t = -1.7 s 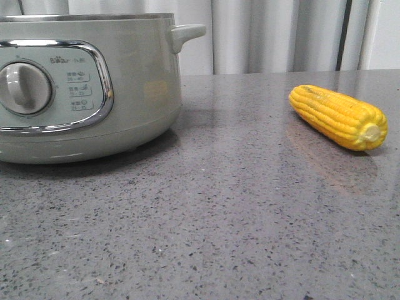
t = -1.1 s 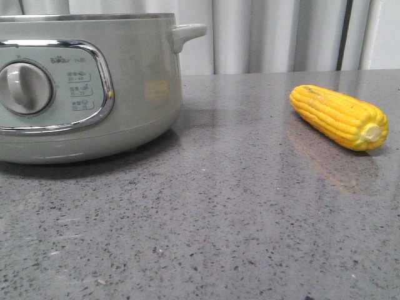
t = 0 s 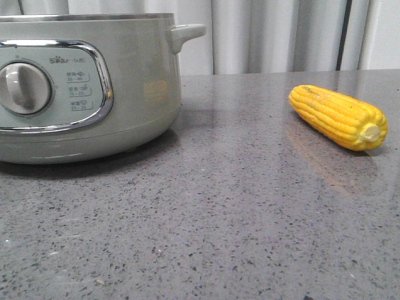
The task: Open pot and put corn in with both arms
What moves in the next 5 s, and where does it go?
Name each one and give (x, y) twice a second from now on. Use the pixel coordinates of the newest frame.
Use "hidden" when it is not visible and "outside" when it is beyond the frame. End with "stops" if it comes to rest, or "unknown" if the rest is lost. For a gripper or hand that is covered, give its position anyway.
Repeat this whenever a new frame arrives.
yellow corn cob: (338, 118) (338, 118) (339, 118) (334, 95) (314, 2) hidden (111, 22) hidden hidden hidden hidden

